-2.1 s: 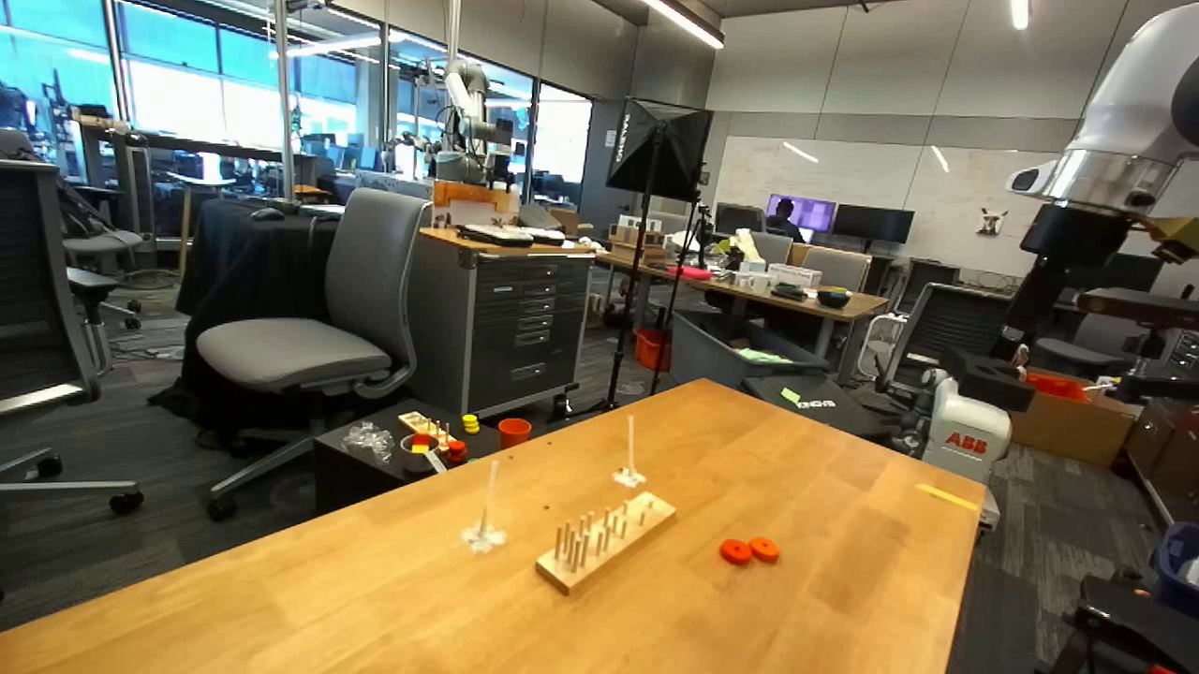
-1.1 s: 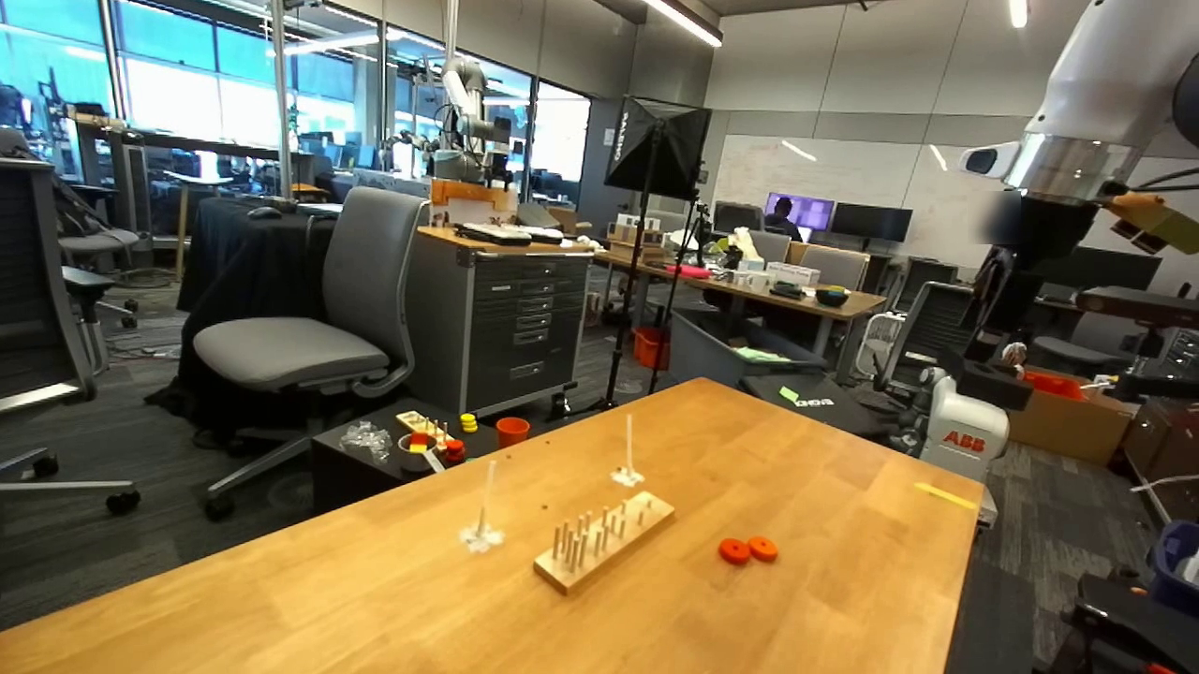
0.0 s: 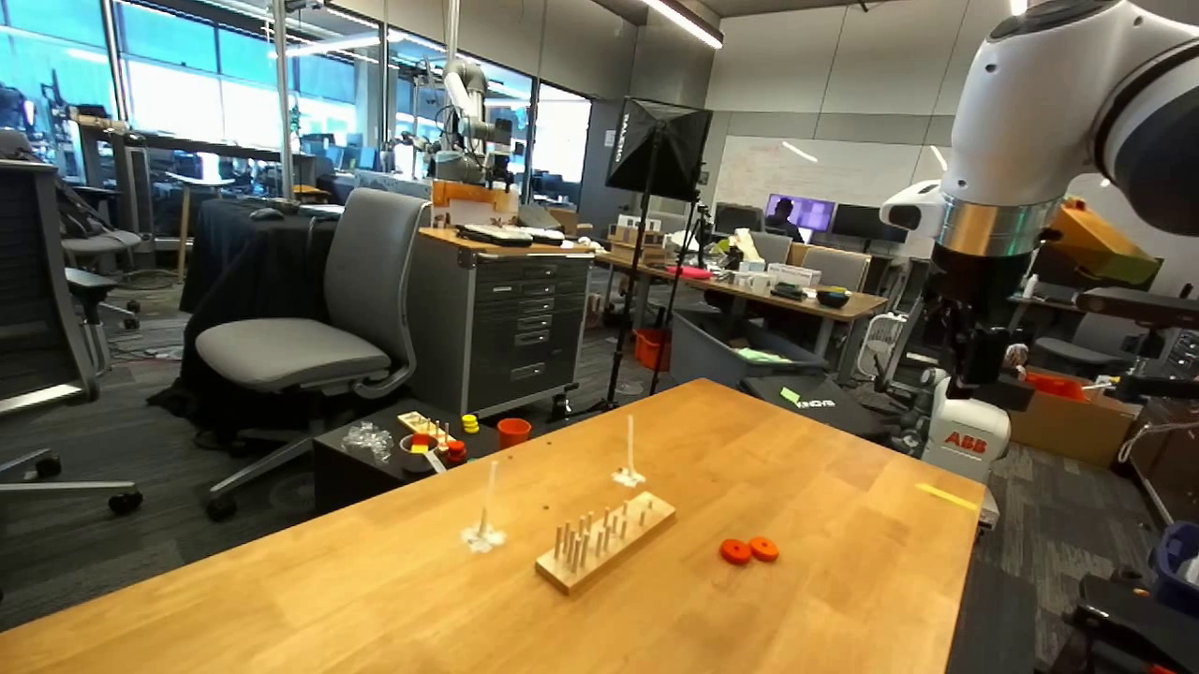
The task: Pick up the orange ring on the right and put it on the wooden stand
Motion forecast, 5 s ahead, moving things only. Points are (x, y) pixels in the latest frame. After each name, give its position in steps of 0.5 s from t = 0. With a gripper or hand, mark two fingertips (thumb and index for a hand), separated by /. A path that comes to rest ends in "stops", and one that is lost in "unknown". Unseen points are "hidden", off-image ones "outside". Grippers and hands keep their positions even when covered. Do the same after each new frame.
human hand: outside (1167, 410)/(1156, 433) (1150, 449)/(1158, 470) (1154, 497)/(1163, 519) outside outside outside outside outside outside outside
gripper: (931, 343)/(955, 394) (908, 373)/(953, 422) (857, 398)/(920, 433) (829, 434)/(890, 460) (793, 464)/(840, 494) (788, 488)/(829, 519) (775, 516)/(818, 547) (756, 538)/(796, 571) (755, 524)/(787, 558) (755, 528)/(779, 565) (751, 531)/(765, 570)

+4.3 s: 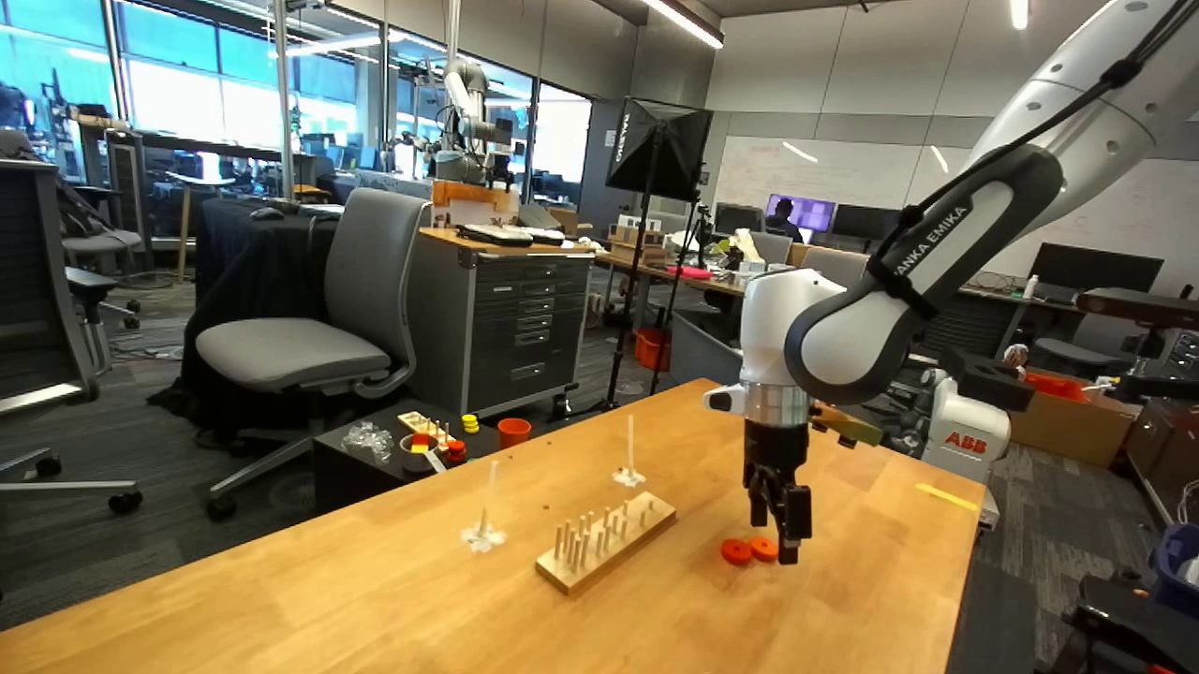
orange ring: (764, 549) (764, 549) (764, 548) (764, 545) (762, 538) (763, 535) (772, 546) (779, 550) (760, 528) (725, 493) (700, 464)
human hand: outside outside outside outside outside outside (1180, 373)/(1190, 388) (1152, 372)/(1163, 394) (1115, 377)/(1120, 403) (1095, 388)/(1089, 412) (1102, 401)/(1098, 419)
gripper: (759, 527)/(787, 563) (749, 529)/(766, 568) (759, 531)/(767, 570) (765, 530)/(767, 560) (762, 522)/(766, 558) (759, 528)/(762, 548) (765, 535)/(769, 554) (777, 552)/(788, 573) (776, 529)/(789, 548) (720, 488)/(725, 502) (704, 458)/(704, 469)

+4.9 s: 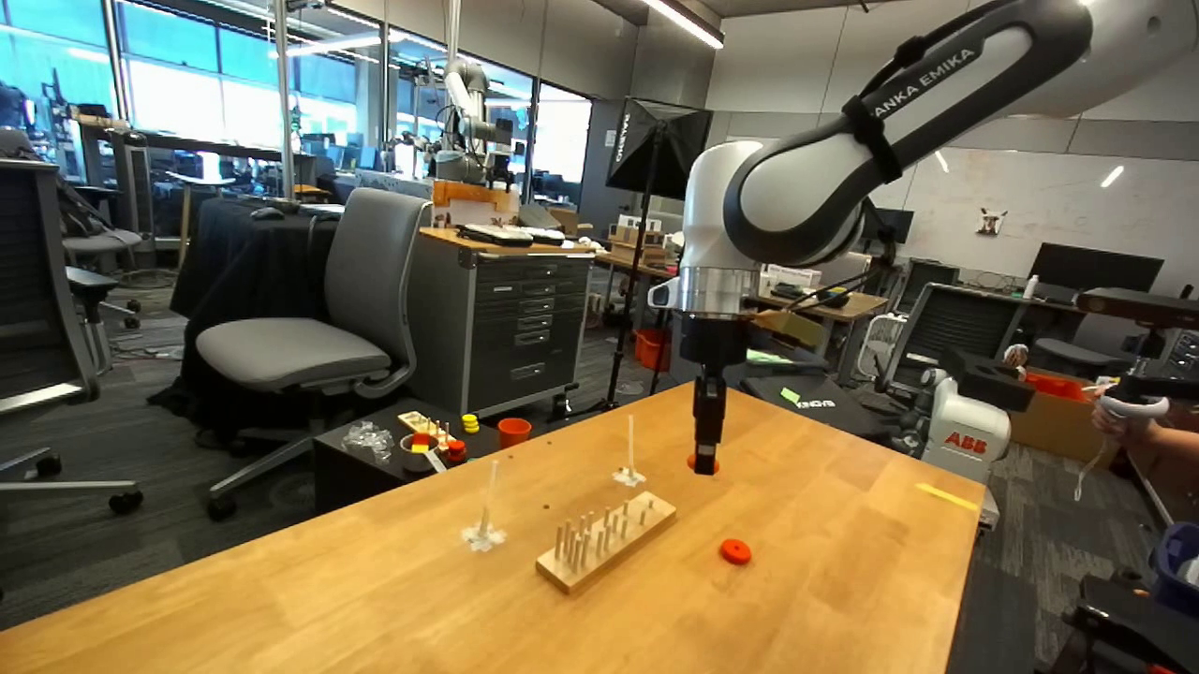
orange ring: (702, 464) (684, 462) (665, 460) (659, 466) (659, 477) (665, 492) (664, 498) (658, 498) (652, 496) (645, 497) (642, 503)
gripper: (704, 461)/(704, 473) (705, 462)/(705, 473) (678, 462)/(676, 474) (657, 461)/(652, 474) (664, 474)/(658, 487) (667, 490)/(662, 504) (667, 495)/(662, 511) (658, 494)/(653, 509) (654, 494)/(648, 510) (647, 491)/(641, 506) (644, 498)/(637, 514)

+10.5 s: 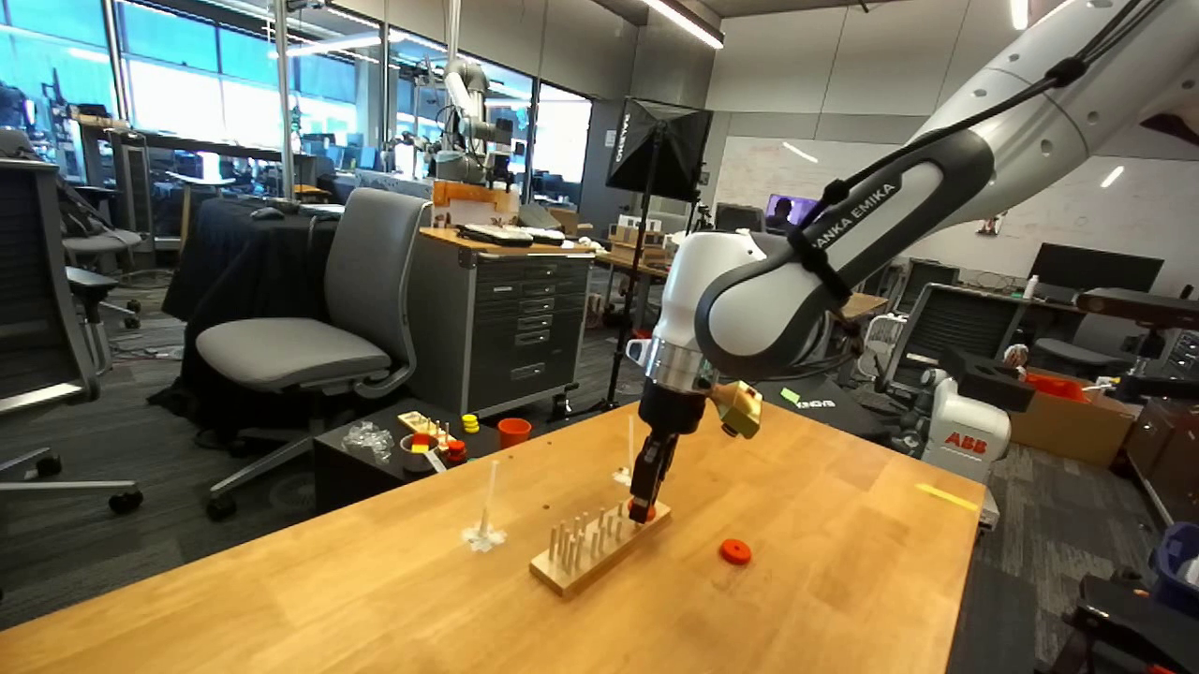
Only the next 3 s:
gripper: (645, 506)/(637, 520) (644, 506)/(636, 520) (641, 505)/(633, 519) (641, 507)/(632, 521) (641, 509)/(631, 525) (642, 480)/(623, 508) (646, 431)/(630, 455)

